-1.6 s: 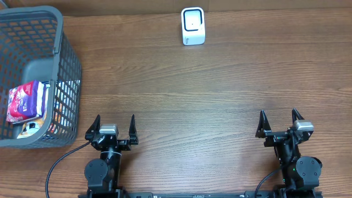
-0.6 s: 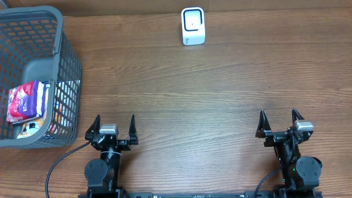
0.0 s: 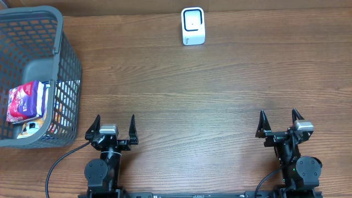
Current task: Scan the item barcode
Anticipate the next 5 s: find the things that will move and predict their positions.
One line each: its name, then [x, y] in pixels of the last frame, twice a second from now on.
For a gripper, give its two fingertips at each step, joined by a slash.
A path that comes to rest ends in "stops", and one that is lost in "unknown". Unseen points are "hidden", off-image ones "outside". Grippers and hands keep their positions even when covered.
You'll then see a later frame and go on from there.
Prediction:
robot's left gripper: [101, 116]/[131, 116] [101, 115]/[131, 116] [101, 116]/[131, 116] [101, 115]/[131, 116] [101, 115]/[131, 116] [103, 117]/[131, 115] [116, 109]/[141, 116] [108, 101]/[140, 110] [53, 70]/[92, 63] outside outside/[5, 63]

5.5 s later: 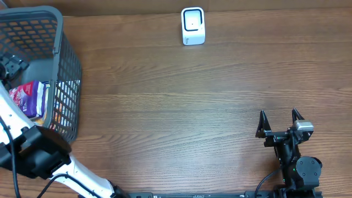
pink and purple Carefree pack: [26, 101] [26, 101] [26, 101] [26, 100] [23, 99] [14, 77] [21, 40] [72, 48] [150, 85] [181, 101] [180, 102]
robot's left gripper: outside/[21, 70] [13, 100]/[34, 80] [22, 102]/[44, 85] [28, 97]/[44, 85] [36, 99]/[36, 98] [15, 70]/[15, 70] outside [145, 35]/[145, 35] [188, 91]/[188, 91] [177, 96]/[190, 99] [170, 69]/[202, 74]

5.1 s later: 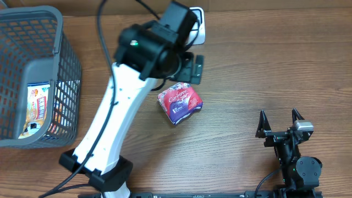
small orange packet: [58, 114] hidden [58, 114] [58, 114] [58, 114] [58, 114] [58, 114] [58, 114] [58, 114] [58, 114] [24, 68]
robot's left gripper: [163, 69]/[197, 73] [80, 69]/[120, 61] [17, 95]/[54, 70] outside outside [1, 95]/[21, 70] [21, 102]/[39, 83] [39, 111]/[59, 94] [43, 116]/[61, 101] [56, 115]/[57, 114] [26, 78]/[26, 77]

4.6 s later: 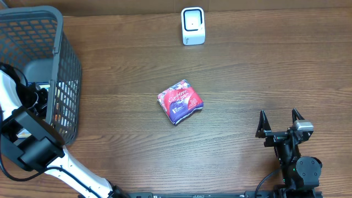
small orange packet: [58, 114] [16, 56] [125, 53] [218, 62] [212, 93] [209, 97] stops
robot's left gripper: [55, 115]/[56, 114] [17, 60]/[17, 59] [113, 15]/[113, 15] [220, 68]/[221, 68] [211, 83]/[221, 84] [173, 48]/[197, 44] [49, 41]/[89, 29] outside outside/[3, 71] [22, 101]/[46, 83] [39, 119]/[59, 105]

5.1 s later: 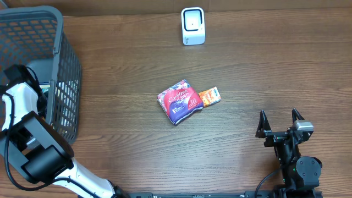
yellow bag with blue edges: [37, 110] [38, 104] [38, 102] [38, 102] [100, 73] [177, 36] [242, 71] [255, 86] stops
robot's left gripper: [37, 121]/[57, 109] [5, 66]/[5, 66] [17, 92]/[41, 75] [44, 106]/[60, 98] [33, 75]/[33, 75] [143, 9]/[144, 9] [258, 79]/[259, 79] [177, 34]/[211, 39] [30, 55]/[69, 37] [19, 99]/[40, 70] outside/[18, 67]

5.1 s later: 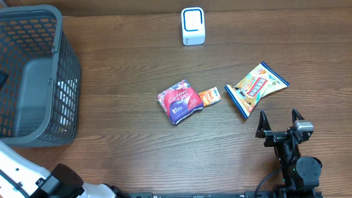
white tube with gold cap: [65, 103] [65, 103] [65, 103] [65, 103] [63, 106] [42, 92] [80, 64] [132, 35] [207, 70] [223, 98] [219, 110]
robot's left gripper: outside/[3, 75] outside/[10, 82] [28, 104]/[48, 83] [43, 118]/[63, 102] [63, 123]/[72, 115] [53, 107]/[54, 107] [11, 59]/[12, 58] [126, 31]/[127, 31] [204, 83]/[205, 83] [215, 103]/[226, 105] [208, 87]/[234, 89]

